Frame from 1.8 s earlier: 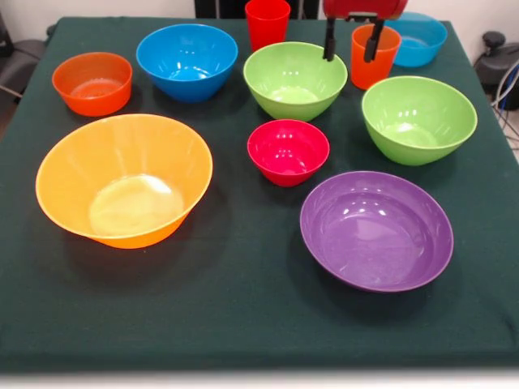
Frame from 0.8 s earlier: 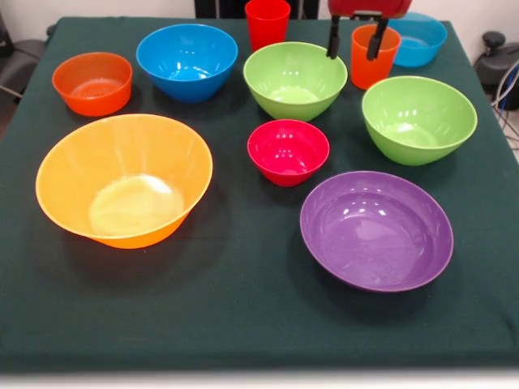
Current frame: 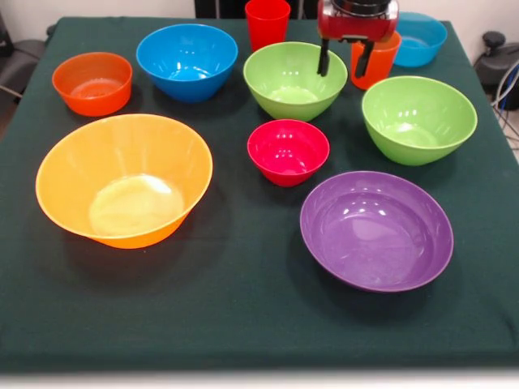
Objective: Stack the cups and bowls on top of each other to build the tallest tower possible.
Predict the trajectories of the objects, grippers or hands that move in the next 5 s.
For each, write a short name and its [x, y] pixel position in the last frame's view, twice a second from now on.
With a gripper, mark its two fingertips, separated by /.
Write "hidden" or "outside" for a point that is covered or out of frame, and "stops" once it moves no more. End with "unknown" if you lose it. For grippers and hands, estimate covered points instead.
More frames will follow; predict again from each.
robot gripper: [321, 75]/[358, 77] [323, 77]/[358, 79] [322, 78]/[357, 79] [321, 79]/[356, 80] [320, 80]/[355, 81] [319, 81]/[354, 82] [320, 82]/[355, 83] [320, 84]/[355, 85] [321, 85]/[356, 87] [327, 86]/[352, 88] [330, 87]/[346, 89]

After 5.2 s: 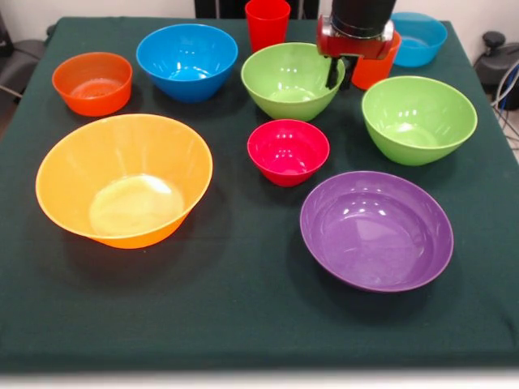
light green bowl: [293, 82] [293, 82] [294, 83] [301, 66] [303, 54] [299, 57] [293, 56] [289, 48] [288, 50] [281, 58] [272, 65]
robot gripper: [329, 88]/[344, 89] [329, 88]/[344, 89] [334, 79]/[347, 83] [343, 58]/[357, 61] [345, 46]/[359, 49] [341, 49]/[356, 53] [336, 48]/[352, 52] [333, 41]/[348, 45] [332, 41]/[348, 45] [326, 50]/[342, 53] [318, 55]/[335, 60]

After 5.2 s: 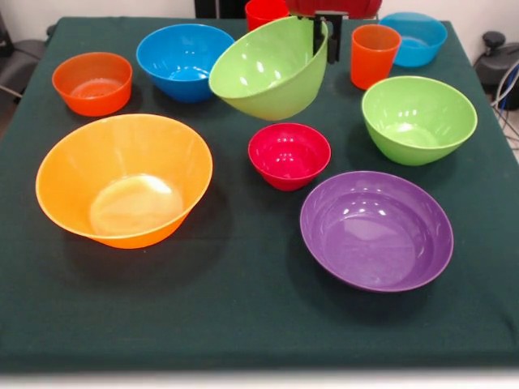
light green bowl: [269, 68] [256, 79] [244, 89] [243, 87] [256, 79] [255, 75] [244, 79] [226, 92] [215, 97] [217, 98] [221, 95]
robot gripper: [315, 57]/[332, 62] [302, 66]/[319, 73] [288, 75]/[306, 82] [287, 73]/[305, 79] [300, 65]/[319, 70] [300, 58]/[319, 62] [287, 60]/[307, 66] [268, 76]/[288, 82] [254, 87]/[274, 94] [254, 86]/[275, 93] [258, 75]/[279, 79]

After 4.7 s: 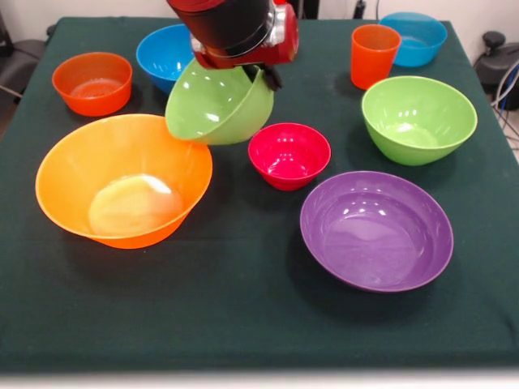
light green bowl: [220, 98] [221, 92] [215, 87] [206, 93] [195, 89] [188, 72] [194, 53] [212, 37] [235, 33] [261, 43] [284, 33]
robot gripper: [256, 83]/[277, 88] [259, 70]/[280, 73] [252, 64]/[274, 66] [242, 67]/[264, 69] [223, 59]/[246, 62] [210, 38]/[233, 39] [209, 13]/[232, 12] outside outside [262, 8]/[281, 5] [280, 12]/[298, 8]

